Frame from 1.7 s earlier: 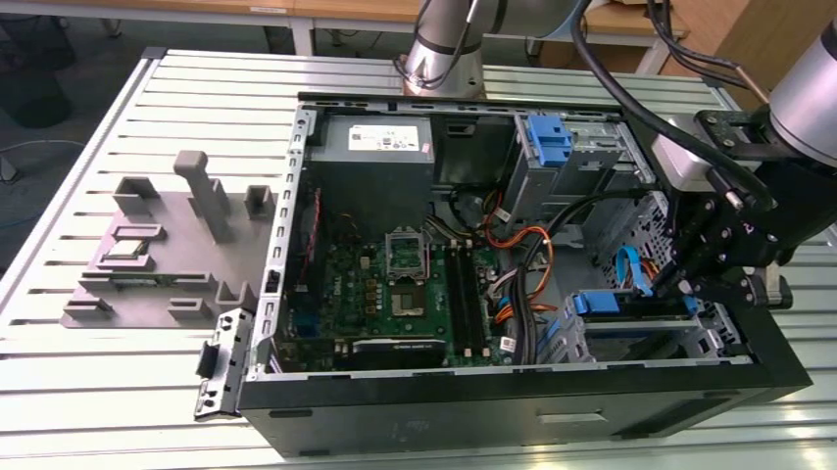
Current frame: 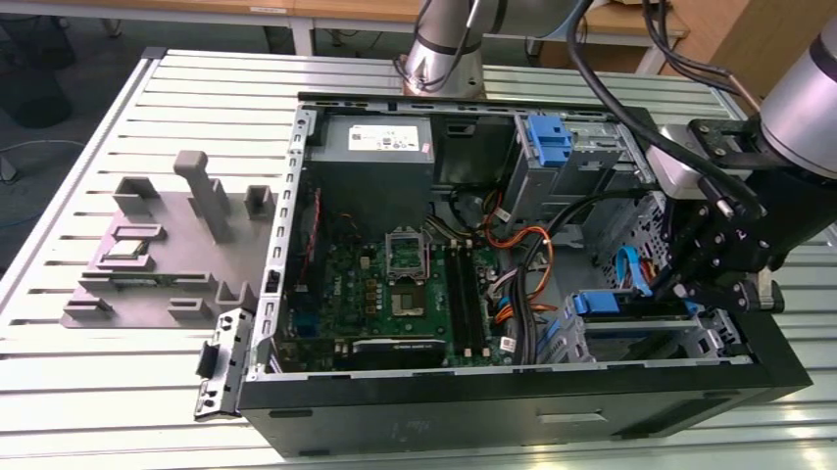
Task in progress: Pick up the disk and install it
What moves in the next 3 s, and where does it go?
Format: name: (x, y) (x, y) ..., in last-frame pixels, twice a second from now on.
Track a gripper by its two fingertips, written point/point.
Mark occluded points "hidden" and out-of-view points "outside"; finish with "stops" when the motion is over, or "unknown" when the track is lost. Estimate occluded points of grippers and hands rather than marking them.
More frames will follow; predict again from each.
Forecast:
black robot gripper: (647, 296)/(655, 302) (650, 293)/(658, 299) (653, 289)/(661, 296) (656, 286)/(664, 293) (659, 282)/(667, 290) stops

